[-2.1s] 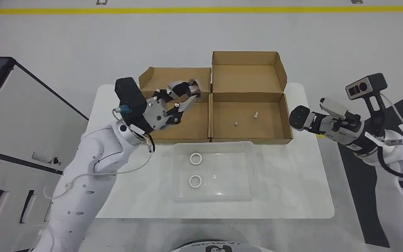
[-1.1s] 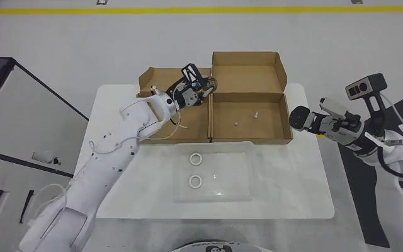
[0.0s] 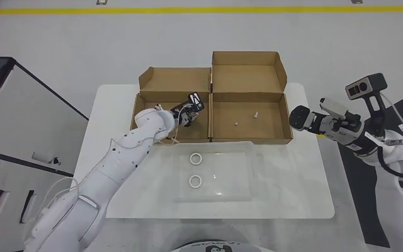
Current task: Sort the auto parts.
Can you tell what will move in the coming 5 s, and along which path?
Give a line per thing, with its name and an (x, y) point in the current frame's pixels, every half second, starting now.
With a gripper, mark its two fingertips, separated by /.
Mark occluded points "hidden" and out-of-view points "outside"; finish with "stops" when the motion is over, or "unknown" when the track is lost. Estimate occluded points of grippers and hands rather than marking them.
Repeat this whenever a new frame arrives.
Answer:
robot's left gripper: (190, 110)/(193, 116) (189, 115)/(192, 120) (185, 104)/(196, 126) (185, 91)/(199, 125) (193, 100)/(203, 140) (201, 117)/(206, 157) (204, 127)/(207, 168) (204, 134)/(207, 174) (203, 145)/(204, 184) (204, 149)/(201, 188) (202, 157)/(199, 185)

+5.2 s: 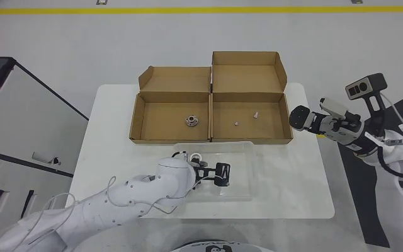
robot's left gripper: (200, 160)/(197, 184) (198, 165)/(195, 184) (198, 167)/(195, 185) (197, 167)/(194, 183) (197, 170)/(195, 180) (196, 172)/(194, 179) (196, 171)/(195, 179) (196, 174)/(195, 179) (197, 171)/(197, 172) (212, 159)/(212, 160) (220, 141)/(220, 141)

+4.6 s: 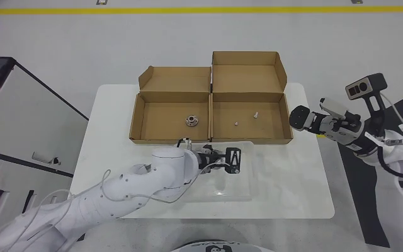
silver metal ring: hidden hidden (205, 129) (197, 121) (191, 118) (187, 116) (172, 118) (141, 123) (118, 127) (106, 129) (93, 131)
robot's left gripper: (217, 156)/(217, 156) (218, 136)/(218, 137) (204, 123)/(205, 124) (195, 112)/(195, 113) (185, 103)/(186, 104) (184, 105)/(185, 106) (174, 100)/(175, 101) (147, 108)/(147, 109) (104, 107)/(104, 108) (142, 109)/(143, 110) (94, 111)/(94, 112)

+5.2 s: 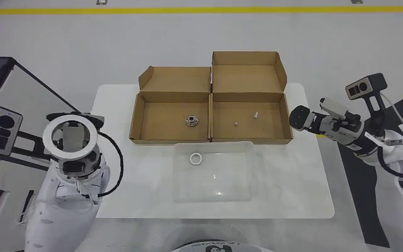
silver metal ring: (70, 137) (141, 139) (128, 136) (101, 134) (135, 118) (174, 111) (191, 103) (186, 104) (179, 110) (175, 116) (174, 118)
robot's left gripper: (73, 115)/(73, 116) (140, 120)/(141, 121) (128, 117)/(128, 118) (102, 113)/(102, 114) (134, 100)/(134, 101) (180, 92)/(180, 93) (189, 96)/(189, 97) (183, 92)/(184, 93) (177, 105)/(177, 105) (173, 111)/(173, 112) (172, 114)/(172, 114)

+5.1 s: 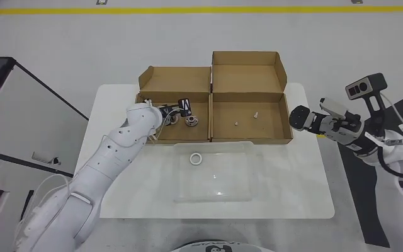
robot's left gripper: (172, 114)/(172, 114) (170, 104)/(174, 119) (173, 89)/(180, 125) (188, 107)/(192, 147) (194, 128)/(196, 167) (197, 151)/(198, 166) (197, 155)/(196, 169) (198, 154)/(197, 164) (198, 154)/(198, 162) (198, 155)/(197, 164) (197, 156)/(196, 166)

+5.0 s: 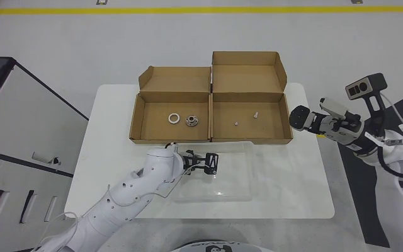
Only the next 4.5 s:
silver metal ring: (196, 159) (196, 160) (196, 161) (195, 162) (195, 161) (195, 163) (195, 165) stops
robot's left gripper: (197, 156)/(196, 166) (197, 155)/(195, 170) (196, 155)/(194, 171) (195, 157)/(193, 175) (196, 155)/(193, 172) stops

